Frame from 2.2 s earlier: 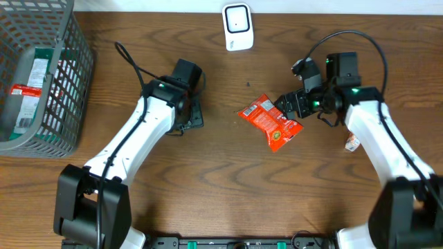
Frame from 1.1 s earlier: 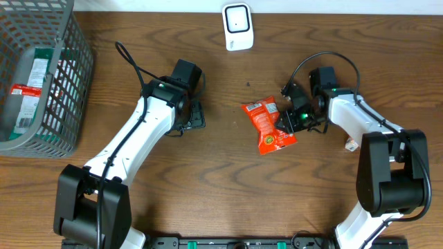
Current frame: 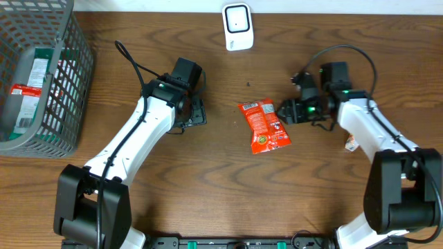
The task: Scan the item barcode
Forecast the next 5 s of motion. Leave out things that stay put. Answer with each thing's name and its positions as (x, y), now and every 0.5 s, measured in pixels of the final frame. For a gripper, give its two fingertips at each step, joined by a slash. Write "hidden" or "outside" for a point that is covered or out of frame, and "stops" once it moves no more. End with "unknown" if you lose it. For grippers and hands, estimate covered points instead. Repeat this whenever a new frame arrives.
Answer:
red snack pouch: (264, 126) (266, 126) (280, 124) (317, 124) (317, 125) (318, 126) (324, 129) stops
robot's left gripper: (173, 120)/(197, 117) (173, 120)/(197, 117) (173, 120)/(196, 117) (173, 120)/(196, 117) (173, 120)/(196, 117) (173, 121)/(196, 117) (172, 119)/(196, 116) (114, 52)/(144, 45) (1, 71)/(24, 48) (6, 81)/(22, 60) (32, 99)/(45, 81)
robot's right gripper: (276, 113)/(292, 111) (263, 124)/(275, 121) (291, 123)/(293, 122) (315, 122)/(333, 122) (315, 108)/(328, 108) (314, 125)/(319, 125) (311, 117)/(320, 117) (292, 114)/(322, 116) (291, 110)/(320, 119) stops

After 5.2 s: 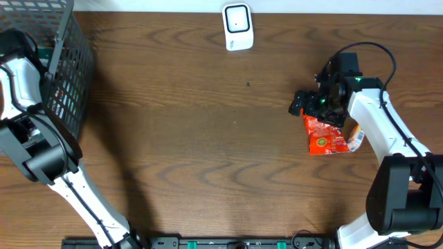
red stick sachet: (35, 92) (35, 92) hidden (97, 84) (127, 98) (119, 104) (124, 102) (167, 109) (230, 121) (270, 126) (275, 125)
green and white 3M package: (44, 95) (44, 95) (47, 95) (59, 99) (68, 105) (63, 112) (56, 121) (53, 124) stops
grey plastic basket: (36, 76) (36, 76) (38, 76) (48, 80) (53, 86) (47, 90) (41, 95) stops
robot's left gripper: (39, 105)/(51, 88) (46, 99)/(47, 98) (9, 74)/(10, 73) (128, 69)/(129, 68) (128, 80)/(129, 80) (96, 111)/(98, 111) (104, 102)/(105, 101) (192, 87)/(194, 87) (246, 112)/(247, 112) (260, 131)/(280, 133) (202, 95)/(215, 93)
robot's right gripper: (291, 110)/(320, 119) (291, 110)/(320, 119) (291, 110)/(320, 119) (291, 110)/(320, 119) (291, 110)/(320, 119) (291, 110)/(320, 119) (291, 110)/(320, 119) (291, 110)/(320, 119) (309, 100)/(337, 115) (317, 99)/(345, 113) (271, 109)/(284, 111)

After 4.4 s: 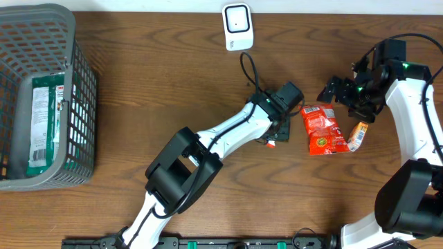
red stick sachet: (269, 127) (274, 124) (277, 125) stops
robot's left gripper: (264, 131)/(281, 133) (220, 99)/(242, 98) (125, 105)/(132, 103) (117, 110)/(124, 108) (128, 111)/(138, 108) (129, 113)/(155, 107) (113, 116)/(144, 107) (69, 150)/(96, 131) (79, 170)/(99, 156) (58, 168)/(78, 152) (57, 114)/(81, 96)
robot's right gripper: (319, 99)/(347, 113) (278, 104)/(300, 108) (259, 121)/(264, 121) (270, 130)/(278, 130) (283, 95)/(316, 100) stops

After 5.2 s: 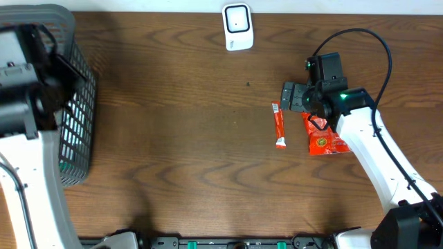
pale mint packet: hidden hidden hidden hidden hidden hidden hidden (46, 95) (17, 73) (114, 84) (204, 105)
robot's left gripper: (47, 96)/(69, 76) (12, 96)/(29, 73) (16, 117)/(32, 97) (45, 117)/(64, 102) (58, 125)/(75, 111) (58, 126)/(76, 112) (60, 129)/(78, 115) (68, 120)/(69, 119) (6, 79)/(8, 77) (92, 75)/(94, 74) (206, 103)/(208, 102)

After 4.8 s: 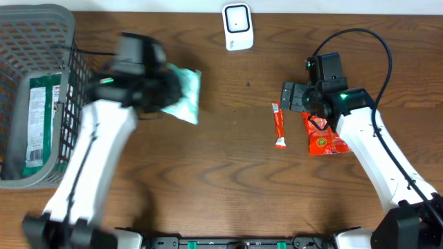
pale mint packet: (180, 93) (241, 123) (247, 127) (246, 126) (246, 126) (246, 126) (250, 127) (258, 129) (263, 129) stops
robot's left gripper: (174, 92)/(176, 91) (237, 117)/(239, 117) (235, 113)/(252, 111) (239, 126)/(240, 126) (235, 134)/(237, 134) (229, 116)/(233, 117) (234, 119)/(238, 119) (245, 123)/(249, 124) (251, 124)/(255, 124) (179, 60)/(205, 59) outside/(23, 45)

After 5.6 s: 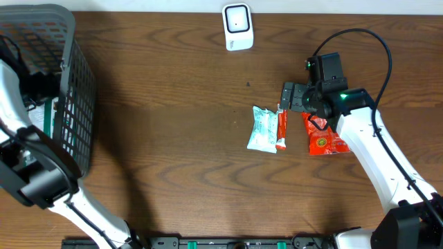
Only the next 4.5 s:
green and white 3M package: (51, 124) (51, 124) (51, 123) (49, 118) (68, 102) (104, 81) (136, 85) (167, 107) (198, 128) (198, 128)
robot's left gripper: (29, 114)/(61, 99) (43, 122)/(73, 108) (51, 124)/(74, 114) (58, 120)/(59, 119) outside (53, 70)/(56, 69) (189, 108)/(191, 107) (203, 120)/(223, 117) (175, 110)/(196, 107) (93, 130)/(95, 129)

